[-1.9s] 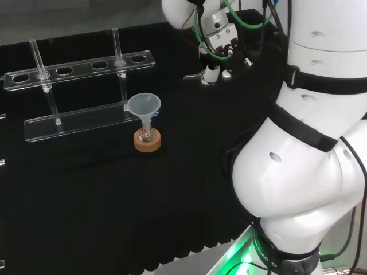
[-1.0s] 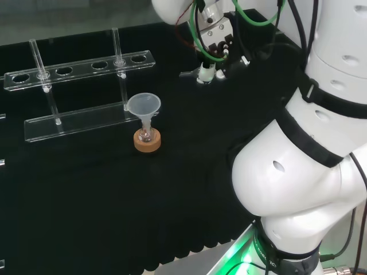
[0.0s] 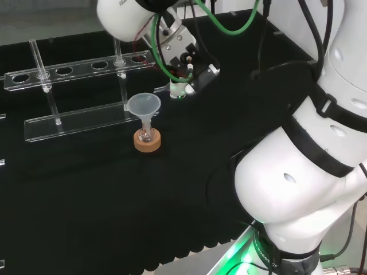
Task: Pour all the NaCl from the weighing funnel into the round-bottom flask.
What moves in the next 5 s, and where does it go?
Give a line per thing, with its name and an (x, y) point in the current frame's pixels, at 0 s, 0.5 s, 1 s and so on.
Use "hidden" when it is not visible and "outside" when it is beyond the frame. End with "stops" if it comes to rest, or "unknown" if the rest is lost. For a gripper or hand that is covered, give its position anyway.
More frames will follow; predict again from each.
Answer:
glass weighing funnel: (175, 88) (169, 90) (167, 92) (166, 91) (169, 87) (166, 88) (163, 91) (161, 92) (160, 94) stops
robot's hand: (186, 93) (179, 94) (178, 95) (179, 94) (179, 89) (183, 88) (175, 91) stops

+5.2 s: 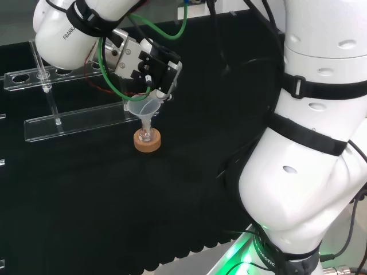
glass weighing funnel: (158, 95) (157, 95) (157, 94) (156, 93) (156, 92) (155, 91) (153, 90) (152, 89) (152, 89) (154, 87) (156, 86)
robot's hand: (174, 91) (173, 90) (172, 90) (170, 88) (171, 87) (170, 85) (167, 82) (166, 81) (166, 80) (167, 81) (170, 80)

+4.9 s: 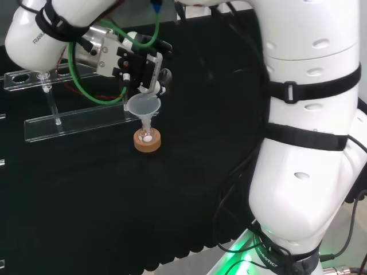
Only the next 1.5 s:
glass weighing funnel: (155, 86) (159, 85) (166, 82) (174, 80)
robot's hand: (170, 81) (174, 81) (181, 79) (186, 79)

